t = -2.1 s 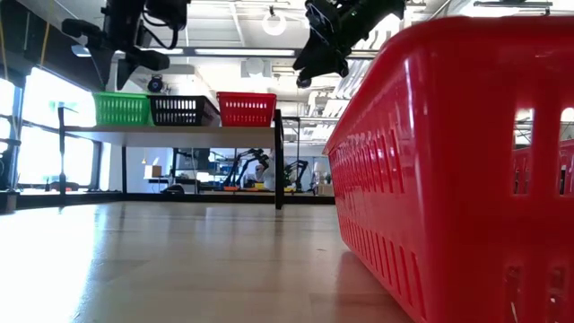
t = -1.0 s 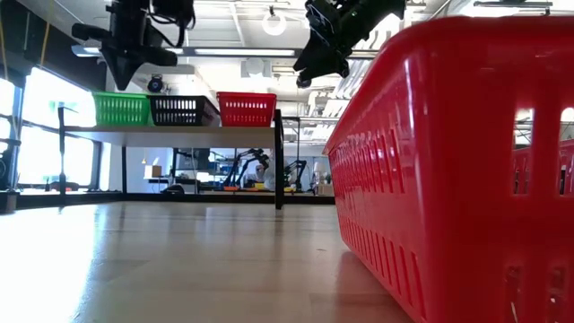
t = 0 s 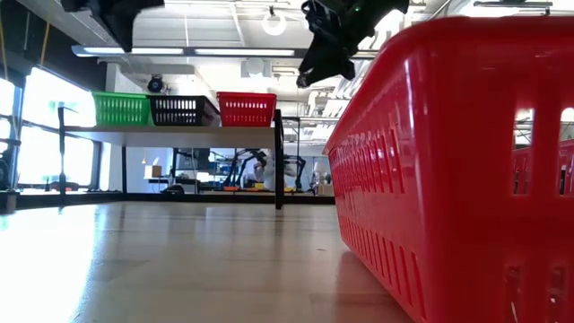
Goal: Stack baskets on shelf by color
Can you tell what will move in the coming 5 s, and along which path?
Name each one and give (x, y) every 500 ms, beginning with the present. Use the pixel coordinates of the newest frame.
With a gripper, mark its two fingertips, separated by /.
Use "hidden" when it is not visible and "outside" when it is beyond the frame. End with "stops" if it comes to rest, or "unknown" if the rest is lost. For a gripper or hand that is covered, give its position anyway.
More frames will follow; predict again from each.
black plastic basket: hidden hidden hidden hidden hidden hidden hidden hidden (322, 51) (265, 36) (239, 8)
robot's left gripper: (128, 51)/(128, 51) (145, 20)/(145, 20) outside outside outside outside outside outside (117, 19)/(117, 19) (104, 30)/(104, 30) (122, 36)/(122, 36)
robot's right gripper: (300, 73)/(305, 83) (336, 78)/(342, 91) (433, 46)/(428, 67) outside/(540, 60) outside outside outside (463, 64)/(463, 65) (330, 19)/(330, 19) (264, 16)/(264, 16) outside

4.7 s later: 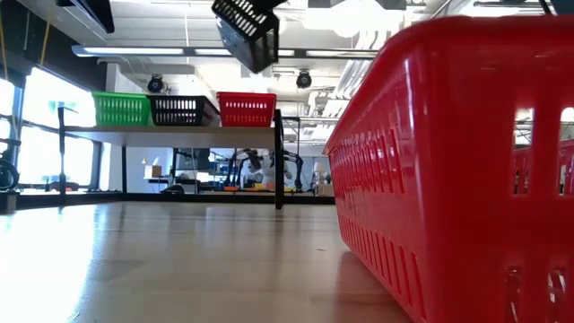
black plastic basket: (247, 31) (236, 0) (233, 5) (233, 30) (231, 51) (218, 59) (210, 69) (212, 72) (206, 62) (202, 61) (195, 58)
robot's left gripper: (112, 33)/(112, 33) (127, 38)/(127, 38) (127, 42)/(127, 42) (129, 43)/(135, 42) (141, 38)/(149, 33) (150, 34)/(160, 28) (162, 48)/(173, 43) (161, 61)/(174, 57) (158, 63)/(172, 59) (166, 62)/(169, 61) (166, 61)/(167, 61)
robot's right gripper: (255, 13)/(255, 13) outside outside (242, 19)/(242, 19) (245, 47)/(245, 47) (236, 45)/(236, 45) (228, 58)/(228, 58) (229, 53)/(229, 53) (229, 48)/(229, 48) (226, 43)/(226, 43) (222, 33)/(223, 33)

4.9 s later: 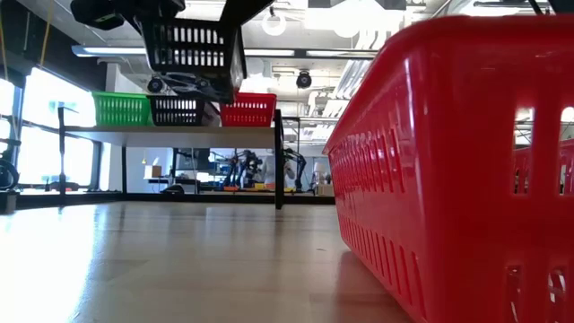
black plastic basket: (196, 58) (188, 57) (181, 55) (184, 56) (187, 68) (191, 86) (188, 100) (187, 108) stops
robot's left gripper: (166, 61)/(166, 61) (168, 47)/(168, 47) (162, 36)/(162, 36) (170, 46)/(171, 46) (170, 64)/(171, 64) (175, 83)/(176, 83) (173, 93)/(176, 92) (173, 87)/(181, 85) (194, 44)/(199, 39) (184, 24)/(186, 17) (184, 18)/(186, 10)
robot's right gripper: (221, 36)/(221, 36) outside outside outside/(258, 5) (279, 22)/(283, 25) (292, 28)/(293, 29) (294, 32)/(294, 32) (294, 32)/(296, 33) outside/(306, 13) outside outside

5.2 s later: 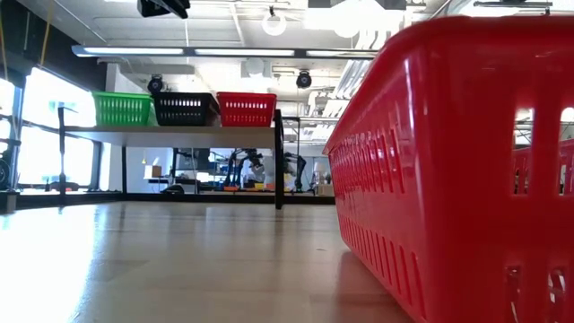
red plastic basket: (480, 175) (471, 180) (462, 185) (453, 190) (375, 134) (302, 69) (271, 46) (261, 45) (259, 55) (256, 66) (255, 76)
robot's left gripper: (184, 18)/(186, 10) (165, 16)/(167, 8) (163, 12)/(164, 4) (164, 13)/(164, 5) (160, 18)/(160, 12) (161, 27)/(163, 23) (161, 31)/(164, 28) stops
robot's right gripper: outside outside outside outside (437, 92)/(437, 93) (316, 2)/(316, 2) outside (266, 31)/(266, 31) (266, 47)/(266, 47) (264, 58)/(264, 58) (262, 78)/(262, 78)

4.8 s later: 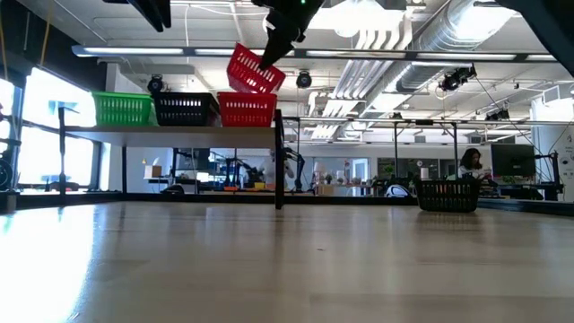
red plastic basket: (255, 73) (255, 82) (252, 87) (250, 92) (250, 99) (249, 106) (246, 106) stops
robot's right gripper: (261, 68)/(261, 68) (261, 83)/(261, 83) (263, 83)/(263, 83) (260, 65)/(262, 64) (279, 65)/(282, 66) (285, 105)/(289, 106) (276, 99)/(280, 101) (312, 105)/(316, 106) (350, 105)/(353, 104) (389, 122)/(394, 121) (434, 139)/(443, 138)

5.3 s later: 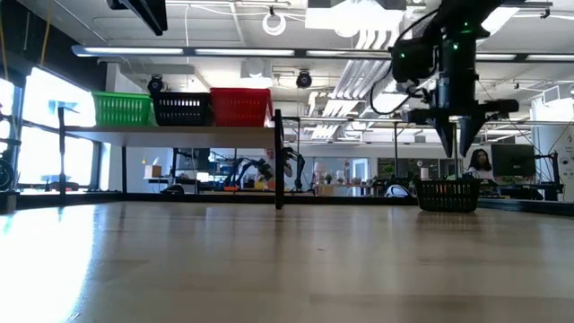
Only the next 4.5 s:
black plastic basket: (447, 196) (447, 196) (444, 196) (436, 193) (404, 157) (367, 113) (330, 68) (292, 69) (265, 73) (251, 51)
robot's left gripper: (159, 35)/(163, 32) (159, 35)/(163, 32) (159, 35)/(163, 32) (159, 35)/(163, 32) (165, 26)/(167, 22) outside outside outside (233, 6)/outside (237, 13)/(235, 6)
robot's right gripper: (450, 158)/(461, 158) (469, 173)/(480, 172) (472, 193)/(483, 193) (462, 192)/(463, 192) (431, 146)/(431, 146) (401, 111)/(401, 111) (363, 82)/(363, 82) (321, 89)/(321, 89) (298, 96)/(298, 96) (287, 78)/(287, 78)

